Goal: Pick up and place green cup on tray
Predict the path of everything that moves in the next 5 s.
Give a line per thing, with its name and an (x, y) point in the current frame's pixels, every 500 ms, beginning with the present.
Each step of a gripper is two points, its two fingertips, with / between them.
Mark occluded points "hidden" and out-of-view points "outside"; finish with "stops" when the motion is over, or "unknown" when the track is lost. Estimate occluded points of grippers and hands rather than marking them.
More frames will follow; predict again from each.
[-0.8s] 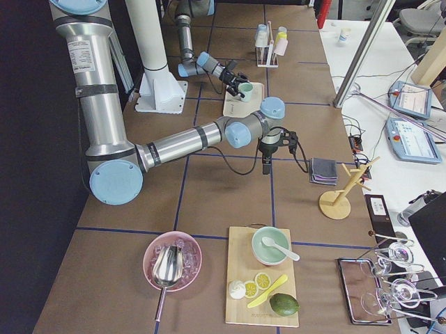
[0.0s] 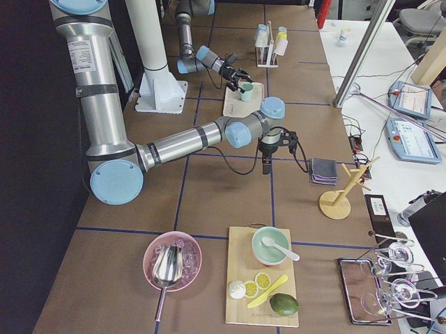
robot's left gripper: (252, 82)/(245, 92) (258, 75)/(250, 85) (271, 60)/(263, 71) (284, 42)/(276, 52) (284, 20)/(278, 28) (275, 0)/(271, 6) outside outside outside outside outside
robot's right gripper: (265, 156)/(265, 173) (266, 156)/(265, 173) (266, 156)/(266, 173) (267, 157)/(266, 174) (269, 159)/(268, 177) (268, 165)/(268, 184) (268, 189)/(270, 211) (264, 204)/(267, 229) (259, 207)/(262, 233) (255, 212)/(256, 238) (253, 216)/(253, 242)

